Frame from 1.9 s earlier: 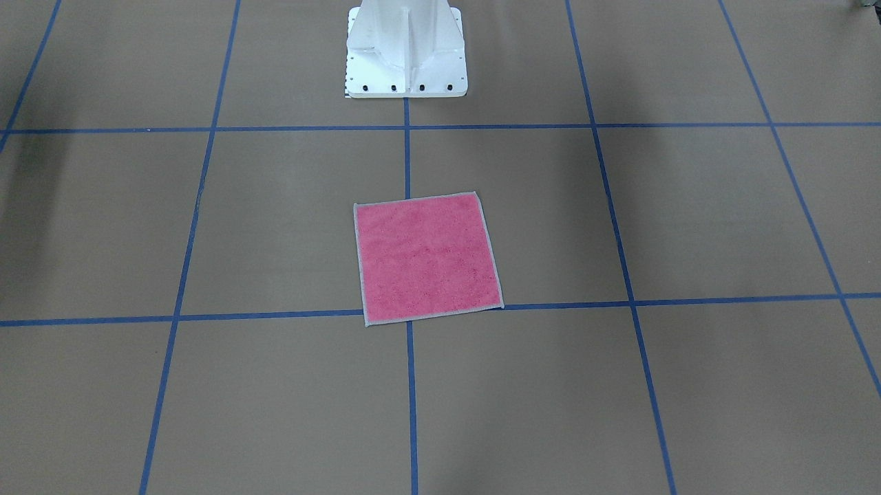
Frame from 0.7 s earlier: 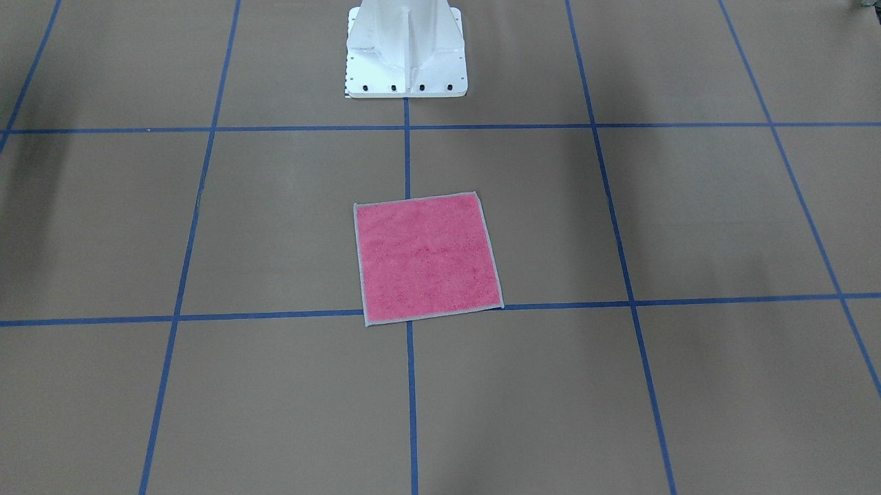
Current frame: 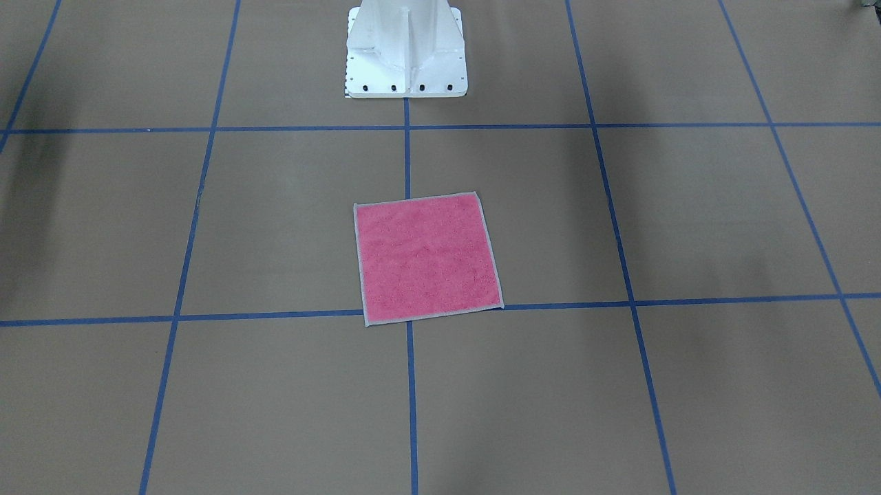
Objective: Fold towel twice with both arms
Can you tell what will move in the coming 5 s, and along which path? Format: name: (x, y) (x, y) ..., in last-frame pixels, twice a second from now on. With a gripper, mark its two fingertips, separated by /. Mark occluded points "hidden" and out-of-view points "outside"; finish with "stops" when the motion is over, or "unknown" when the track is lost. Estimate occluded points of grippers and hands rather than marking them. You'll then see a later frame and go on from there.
robot's left gripper: outside outside outside outside outside outside/(880, 132) outside/(880, 132) outside/(880, 132) outside/(880, 132) outside/(880, 132) outside/(871, 137)
robot's right gripper: outside (11, 196)/outside (135, 218)/(93, 217) (254, 212)/(216, 206) (343, 199)/(310, 186) (366, 203)/(340, 189) (363, 206)/(347, 196) (362, 208)/(347, 199) (360, 207)/(349, 201) (356, 203)/(356, 203) (357, 201)/(357, 201)

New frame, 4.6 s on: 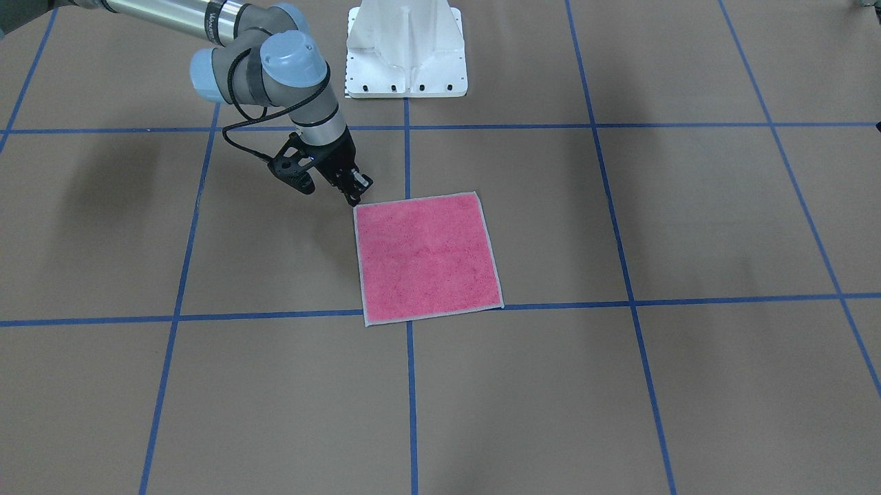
pink and grey towel: (427, 258) (427, 258) (427, 258) (427, 258) (427, 258) (427, 258) (426, 256) (423, 252) (417, 247) (411, 239) (406, 233)
robot's left gripper: outside/(880, 132) outside/(871, 138) outside/(869, 139) outside/(869, 138) outside/(869, 138) outside/(868, 138) (874, 157)/(831, 161) (772, 191)/(730, 199) (628, 199)/(587, 210) (537, 176)/(499, 189) (493, 171)/(461, 186)
robot's right gripper: (356, 203)/(356, 203) (357, 201)/(357, 201) (356, 204)/(355, 203) (360, 209)/(348, 202) (357, 206)/(355, 205) (359, 204)/(359, 204) (356, 199)/(356, 199) (353, 194)/(353, 194) (351, 186)/(351, 186) (347, 174)/(347, 174) (346, 166)/(346, 166)

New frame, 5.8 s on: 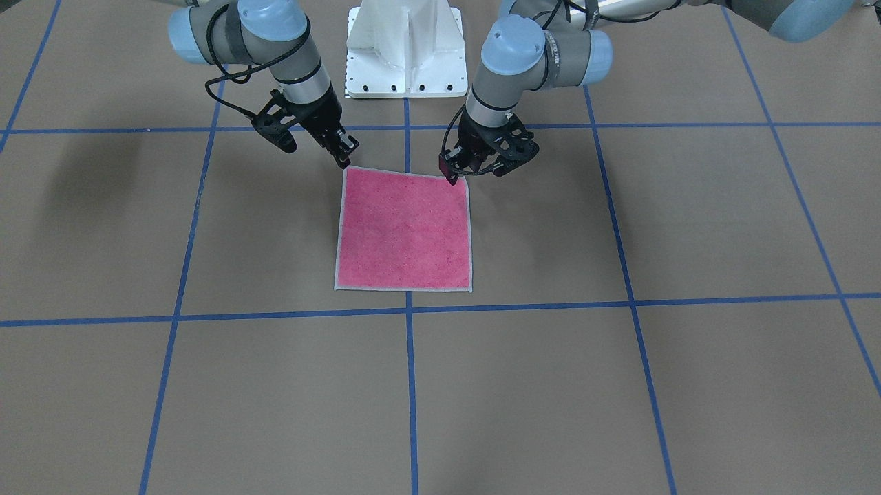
pink and grey towel: (405, 231) (405, 231) (405, 231) (404, 231) (404, 230) (403, 230) (403, 241) (403, 249) (403, 253) stops
robot's left gripper: (472, 171)/(450, 182) (469, 170)/(452, 180) (467, 172)/(455, 180) (465, 175)/(458, 179) (458, 172)/(458, 172) (456, 173)/(456, 173) (460, 197)/(460, 197) (465, 220)/(465, 220) (471, 237)/(471, 237) (472, 252)/(472, 252) (472, 261)/(472, 261)
robot's right gripper: (346, 165)/(346, 165) (346, 165)/(346, 165) (345, 165)/(345, 165) (345, 165)/(345, 165) (345, 165)/(345, 165) (337, 176)/(337, 176) (337, 207)/(337, 207) (338, 226)/(338, 226) (339, 242)/(339, 242) (335, 251)/(335, 251) (334, 254)/(334, 254)

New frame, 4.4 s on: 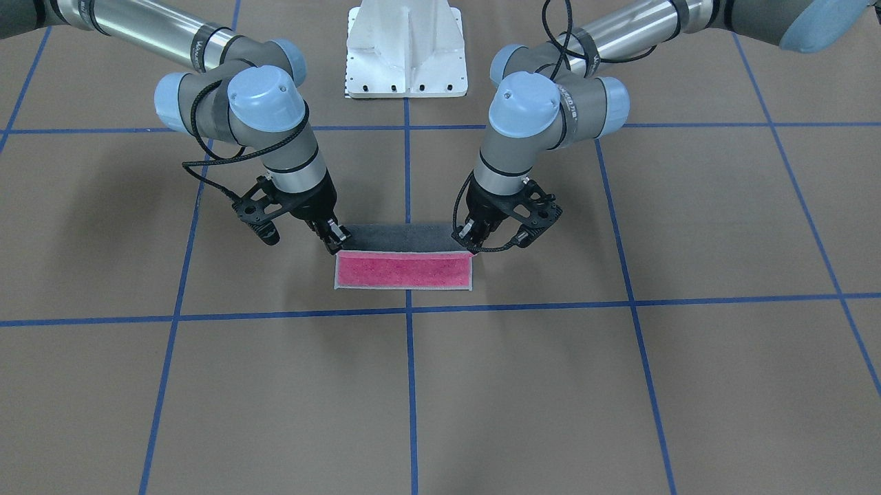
robot's left gripper: (472, 250)/(472, 250) (472, 259)/(472, 259) (471, 265)/(471, 265) (471, 267)/(471, 267) (472, 267)/(471, 267) (480, 262)/(464, 275) (485, 252)/(453, 278) (474, 240)/(442, 265) stops
robot's right gripper: (336, 250)/(336, 250) (334, 254)/(334, 254) (336, 255)/(336, 255) (336, 258)/(336, 258) (334, 262)/(334, 262) (342, 274)/(327, 260) (349, 278)/(318, 249) (339, 268)/(309, 239) (331, 260)/(301, 232) stops

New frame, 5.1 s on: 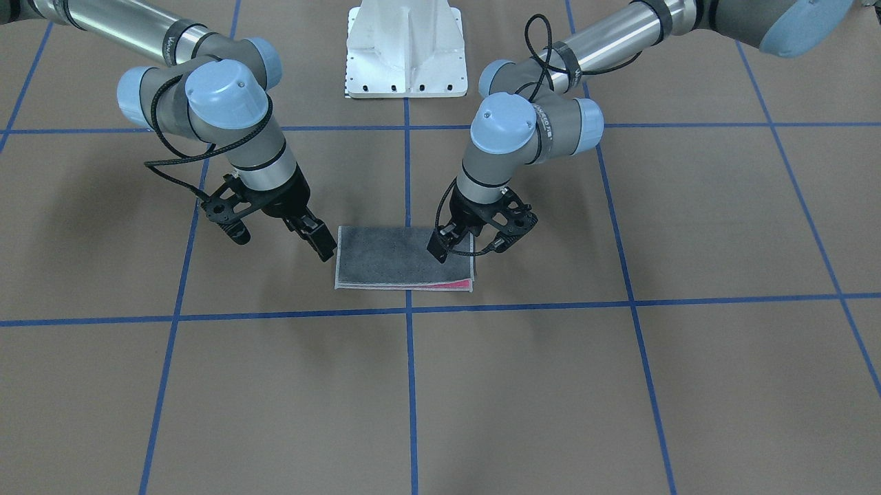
pink and grey towel: (405, 258) (405, 258) (405, 258) (405, 258) (405, 258) (405, 258) (411, 245) (418, 227) (426, 213) (433, 209) (439, 205)
robot's left gripper: (472, 235)/(440, 259) (490, 225)/(458, 249) (501, 219)/(470, 242) (502, 219)/(470, 242) (502, 219)/(471, 242) (501, 218)/(470, 242) (503, 209)/(471, 231) (506, 194)/(474, 215) stops
robot's right gripper: (328, 257)/(298, 229) (346, 239)/(315, 213) (353, 230)/(328, 207) (352, 236)/(336, 216) (352, 243)/(341, 228) (348, 236)/(348, 235) (355, 221)/(354, 221) (382, 180)/(382, 179) (414, 154)/(414, 153) (436, 152)/(436, 151) (438, 153)/(437, 152)

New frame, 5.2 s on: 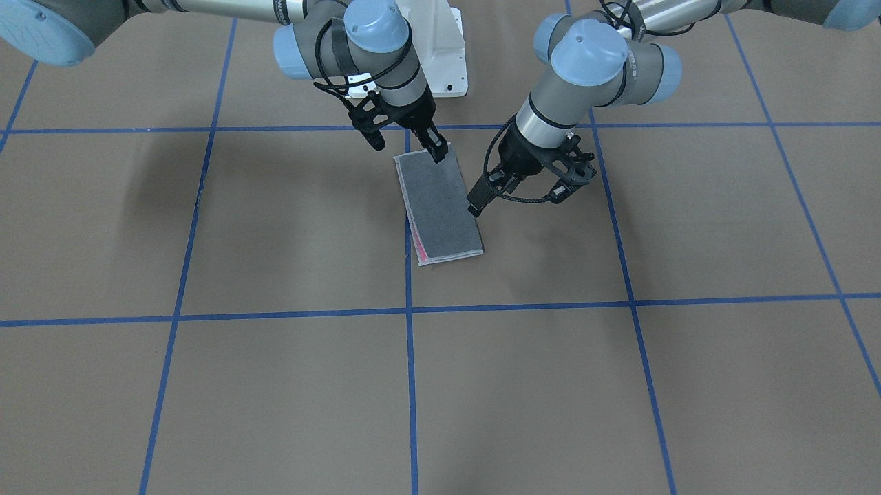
robot's left gripper: (505, 192)/(473, 213) (491, 183)/(460, 203) (475, 147)/(446, 161) (465, 140)/(441, 152) (461, 140)/(441, 149) (455, 143)/(437, 151) (452, 148)/(439, 154) (447, 150)/(442, 153) (444, 151)/(444, 151) (448, 151)/(448, 151) (461, 160)/(461, 160)
robot's right gripper: (440, 159)/(430, 146) (407, 184)/(383, 154) (349, 225)/(322, 195) (337, 233)/(309, 203) (330, 237)/(303, 207) (322, 240)/(294, 210) stops

